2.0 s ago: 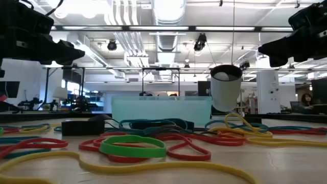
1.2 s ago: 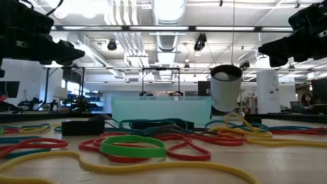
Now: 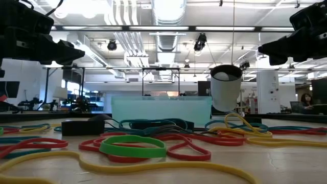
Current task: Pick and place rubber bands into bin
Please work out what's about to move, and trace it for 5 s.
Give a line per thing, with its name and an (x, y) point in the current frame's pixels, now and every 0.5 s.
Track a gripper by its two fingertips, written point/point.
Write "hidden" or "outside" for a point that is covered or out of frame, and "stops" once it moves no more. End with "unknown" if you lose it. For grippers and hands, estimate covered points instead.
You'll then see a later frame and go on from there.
robot's left gripper: (84, 61)/(78, 61) (84, 60)/(79, 60) (87, 30)/(82, 29) (86, 30)/(82, 27) (89, 41)/(84, 37) (81, 45)/(73, 39) (97, 15)/(89, 11) (92, 53)/(84, 49) (79, 84)/(72, 82) (70, 64)/(60, 60) (69, 65)/(60, 61)
robot's right gripper: (261, 49)/(258, 50) (261, 45)/(258, 47) (261, 45)/(258, 49) (260, 43)/(257, 47) (260, 36)/(257, 39) (265, 17)/(261, 19) (240, 28)/(236, 29) (263, 65)/(260, 65) (254, 85)/(253, 85) (258, 109)/(255, 108) (255, 121)/(253, 119)

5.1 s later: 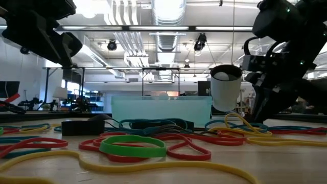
black rubber band: (251, 122) (258, 119) (222, 81) (200, 81) (185, 89) hidden hidden hidden hidden hidden hidden
robot's left gripper: (70, 65)/(60, 61) (70, 65)/(61, 61) (72, 65)/(63, 61) (79, 61)/(71, 58) (81, 59)/(72, 56) (79, 64)/(70, 61) (97, 92)/(87, 93) (104, 111)/(98, 112) (104, 122)/(98, 122) (104, 119)/(98, 119) (105, 117)/(103, 117)
robot's right gripper: (256, 122)/(253, 120) (260, 126)/(260, 126) (223, 86)/(223, 86) (189, 69)/(189, 69) (177, 87)/(177, 87) (176, 80)/(176, 82) (193, 63)/(189, 65) (246, 4)/(236, 8) outside outside (276, 2)/(268, 5)

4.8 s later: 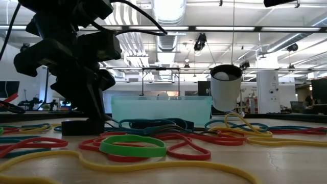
black rubber band: (102, 121) (107, 121) (109, 122) (109, 123) (109, 123) (108, 121) (117, 108) (141, 79) (142, 83) (143, 85) hidden
translucent teal bin: (161, 111) (161, 111) (161, 111) (161, 111) (161, 111) (161, 111) (161, 111) (161, 111) (161, 111) (161, 111) (154, 110)
robot's left gripper: (102, 119)/(100, 119) (107, 116)/(105, 116) (103, 117)/(101, 117) (101, 118)/(99, 117) (101, 119)/(99, 119) (100, 122)/(99, 123) (111, 109)/(110, 109) (142, 74)/(142, 74) (143, 81)/(143, 81) (142, 83)/(142, 84) (131, 89)/(131, 90)
robot's right gripper: (277, 2)/(267, 5) (276, 2)/(268, 5) (275, 2)/(268, 4) outside outside outside outside outside outside stops

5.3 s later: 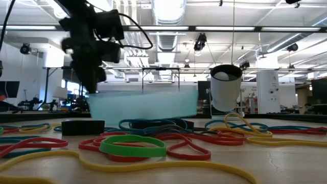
translucent teal bin: (143, 108) (139, 111) (141, 111) (148, 111) (159, 111) (163, 111) stops
robot's left gripper: (92, 97)/(91, 96) (105, 72)/(104, 71) (81, 105)/(79, 104) (110, 102)/(109, 102) (77, 86)/(76, 84) (61, 59)/(58, 56) (55, 74)/(52, 72) stops

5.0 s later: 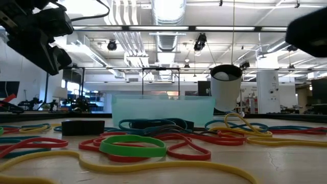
black rubber band: hidden (259, 44) (209, 67) (175, 82) (169, 86) hidden hidden hidden hidden hidden hidden
robot's left gripper: (56, 73)/(53, 71) (59, 73)/(56, 72) (70, 67)/(67, 65) (73, 64)/(70, 62) (73, 64)/(70, 62) (76, 73)/(72, 71) (79, 91)/(75, 90) (87, 91)/(82, 90) (80, 107)/(74, 107) (81, 111)/(76, 112) (83, 117)/(78, 118)
robot's right gripper: outside (248, 31)/(248, 31) (182, 52)/(182, 52) (172, 80)/(172, 80) (167, 80)/(167, 80) (174, 62)/(173, 62) (215, 7)/(212, 10) (260, 19)/(255, 21) (260, 26)/(256, 28) (258, 20)/(253, 22) (258, 21)/(253, 23)

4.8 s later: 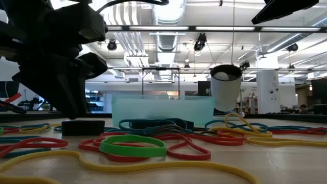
black rubber band: (83, 128) (83, 128) (93, 108) (104, 88) (124, 69) (146, 76) (151, 92) hidden hidden hidden hidden
robot's left gripper: (82, 116)/(77, 117) (83, 118)/(78, 119) (83, 125)/(78, 126) (87, 124)/(87, 124) (131, 70)/(131, 70) (146, 79)/(146, 79) (149, 84)/(148, 84) (144, 75)/(143, 74) (108, 60)/(104, 57) (91, 66)/(84, 62) (92, 62)/(85, 59)
robot's right gripper: (258, 21)/(253, 23) (258, 23)/(254, 25) (258, 25)/(254, 26) (258, 25)/(254, 26) (258, 24)/(254, 26) (258, 30)/(255, 31) (259, 39)/(256, 39) (258, 21)/(254, 23) (258, 62)/(251, 63) (238, 95)/(231, 94) (234, 108)/(228, 107)

